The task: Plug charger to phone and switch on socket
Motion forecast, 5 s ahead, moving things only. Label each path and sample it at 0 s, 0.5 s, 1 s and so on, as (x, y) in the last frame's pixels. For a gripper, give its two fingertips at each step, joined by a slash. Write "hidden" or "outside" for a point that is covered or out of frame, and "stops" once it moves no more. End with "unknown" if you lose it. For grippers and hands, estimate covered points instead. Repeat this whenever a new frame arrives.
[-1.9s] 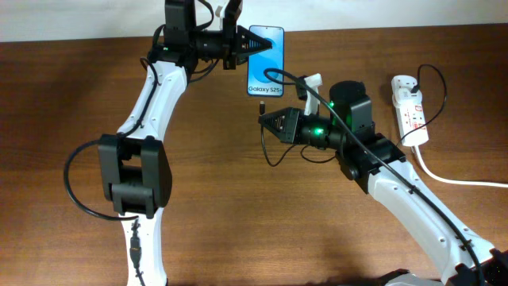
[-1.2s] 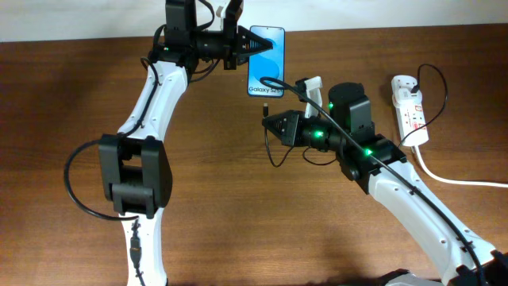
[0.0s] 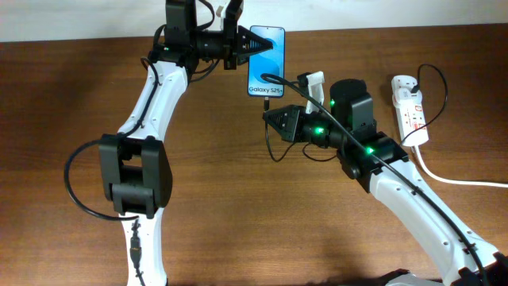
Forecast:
blue-screen Galaxy smartphone: (266, 62) (267, 62) (269, 62) (270, 62) (269, 61) (269, 62) (269, 63) (267, 69) (264, 77) (259, 88) (253, 110)
black charging cable: (351, 140) (351, 140) (351, 140) (351, 140) (351, 139) (352, 138) (352, 139) (350, 142) (348, 146) (347, 151) (347, 154)
robot's left gripper: (271, 46)/(271, 46) (272, 45)/(272, 45) (274, 46)/(274, 46) (275, 45)/(275, 45) (275, 45)/(275, 45) (275, 46)/(275, 46) (274, 47)/(274, 47) (279, 51)/(279, 51) (267, 48)/(267, 48) (263, 75)/(263, 75) (255, 103)/(256, 103)
robot's right gripper: (266, 115)/(266, 115) (266, 115)/(267, 115) (267, 115)/(267, 115) (267, 113)/(267, 113) (269, 111)/(269, 111) (268, 111)/(268, 111) (267, 112)/(268, 112) (268, 115)/(275, 116) (267, 124)/(281, 125) (293, 118)/(319, 119) (298, 117)/(325, 118)

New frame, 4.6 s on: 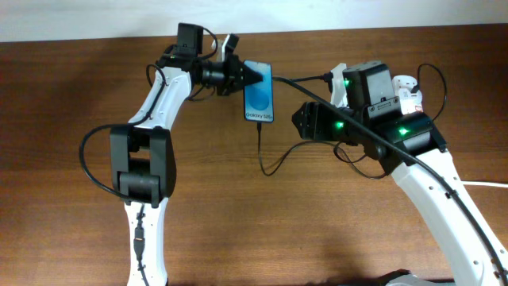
blue-screen Galaxy smartphone: (258, 91) (252, 113) (249, 120) (246, 121) (245, 123) (244, 124) (240, 125) stops
robot's left gripper: (261, 79)/(261, 79) (256, 105)/(256, 104) (249, 107)/(249, 107) (247, 109)/(247, 109) (243, 111)/(246, 110) (240, 113)/(247, 111) (227, 116)/(239, 113) (217, 117)/(234, 114) (207, 93)/(224, 91) (187, 50)/(218, 51) (182, 51)/(223, 52)
robot's right gripper: (296, 118)/(321, 119) (298, 117)/(325, 118) (298, 119)/(325, 119) (298, 119)/(325, 120) (298, 120)/(325, 121) (298, 120)/(325, 121) (298, 120)/(325, 121) (299, 122)/(326, 123) (318, 115)/(352, 112) (428, 107)/(471, 121) (505, 108)/outside

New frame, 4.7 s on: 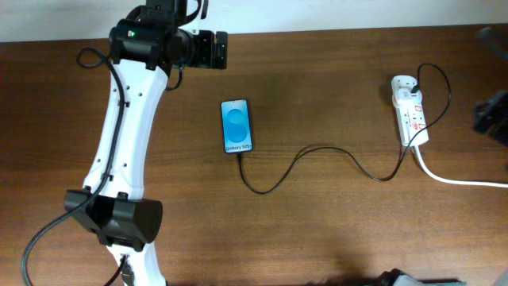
robot's right gripper: (480, 109)/outside (499, 106)/outside (461, 92)/(483, 112) (424, 97)/(448, 115) (421, 106)/(445, 124) (422, 105)/(447, 124) (420, 108)/(444, 127) (418, 107)/(442, 125) (414, 110)/(438, 128) (421, 108)/(443, 128) (416, 108)/(440, 127)

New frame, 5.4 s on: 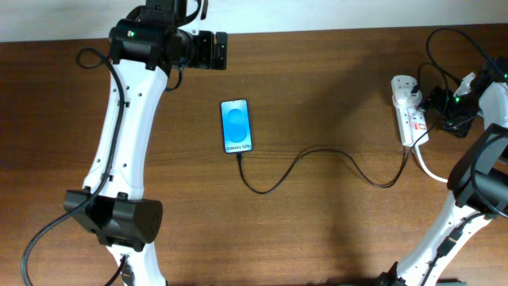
robot's right gripper: (416, 108)/(440, 127) (421, 103)/(446, 122) (419, 107)/(445, 125) (419, 109)/(444, 127) (419, 108)/(444, 127) (419, 108)/(444, 126) (416, 108)/(442, 125) (416, 110)/(445, 128) (479, 88)/outside (467, 33)/outside (396, 66)/(448, 67)

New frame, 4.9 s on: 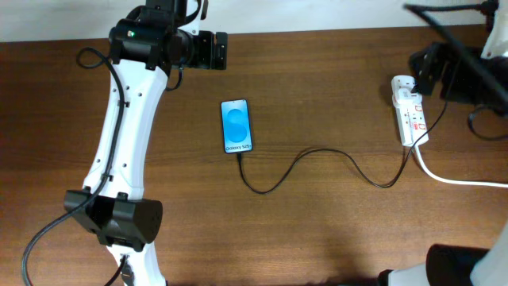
robot's left gripper: (182, 51)/(223, 53) (182, 51)/(223, 53) (182, 51)/(223, 53) (182, 51)/(223, 53) (182, 51)/(223, 53) (182, 51)/(223, 53) (182, 51)/(223, 53) (182, 51)/(223, 53) (179, 51)/(221, 53) (166, 59)/(209, 64) (147, 108)/(191, 111)
robot's right gripper: (408, 62)/(461, 66) (392, 69)/(443, 70) (387, 86)/(444, 82) (380, 115)/(433, 110) (388, 142)/(440, 139) (374, 160)/(422, 157) (360, 169)/(402, 167) stops

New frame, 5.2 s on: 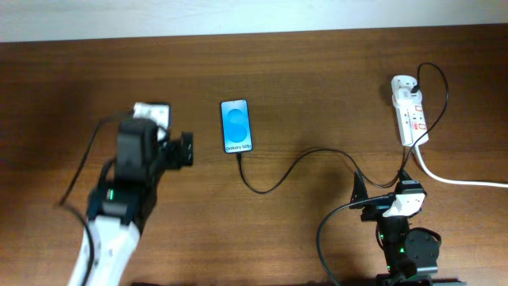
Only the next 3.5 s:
robot's left gripper: (141, 136)/(183, 137) (123, 170)/(166, 165) (108, 173)/(156, 169) (114, 174)/(162, 172) (125, 181)/(168, 181) stops

